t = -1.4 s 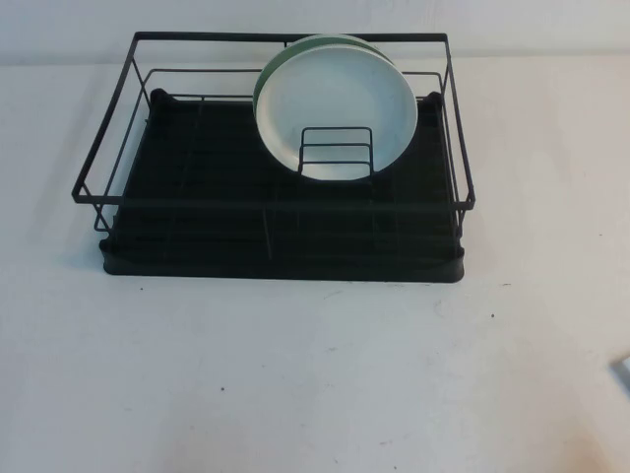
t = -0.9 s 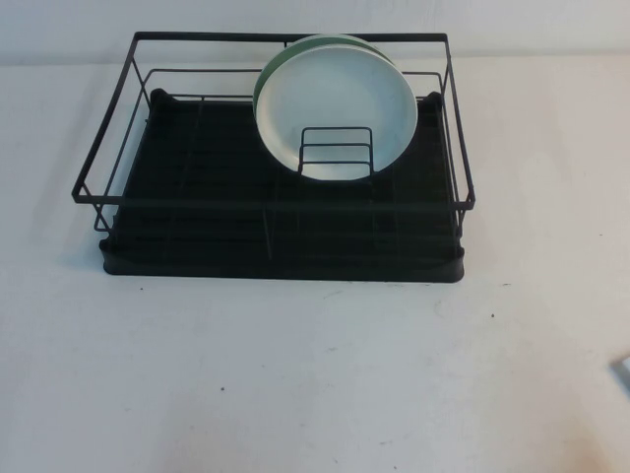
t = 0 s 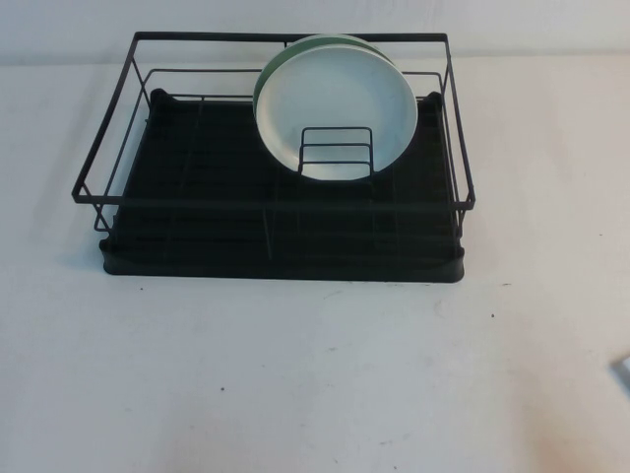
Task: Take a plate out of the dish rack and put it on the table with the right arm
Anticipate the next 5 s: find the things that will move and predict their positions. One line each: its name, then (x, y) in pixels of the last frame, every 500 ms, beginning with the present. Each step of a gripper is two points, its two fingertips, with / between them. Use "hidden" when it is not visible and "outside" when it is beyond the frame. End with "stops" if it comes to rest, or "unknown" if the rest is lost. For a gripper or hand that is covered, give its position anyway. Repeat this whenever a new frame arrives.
white plate: (337, 112) (337, 112) (337, 112) (337, 112) (336, 112) (334, 112) (334, 113) (337, 108) (335, 83) (332, 58) (383, 66)
green plate: (332, 102) (332, 102) (332, 102) (332, 102) (332, 102) (332, 102) (330, 102) (328, 102) (337, 104) (345, 106) (346, 106)
robot's right gripper: outside outside (579, 135)/(579, 135) (406, 71)/(411, 69) (372, 66)/(391, 47) (368, 79)/(387, 58) (371, 82)/(390, 61) (375, 84)/(390, 69) (377, 63)/(381, 58) (387, 21)/(391, 17) outside

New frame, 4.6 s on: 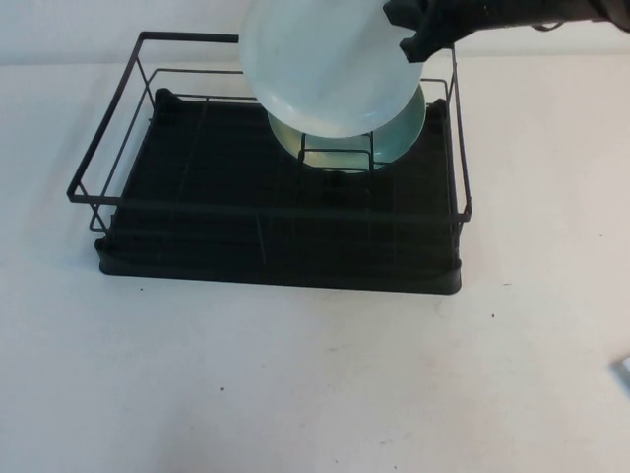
white plate: (332, 53) (396, 69) (383, 204) (321, 347) (316, 369) (311, 372) stops
robot's right gripper: (390, 12)/(394, 8) outside (474, 223)/(480, 223) (397, 351)/(403, 352) (394, 357)/(403, 359) (402, 329)/(421, 329) (576, 402)/(576, 402) outside outside outside outside

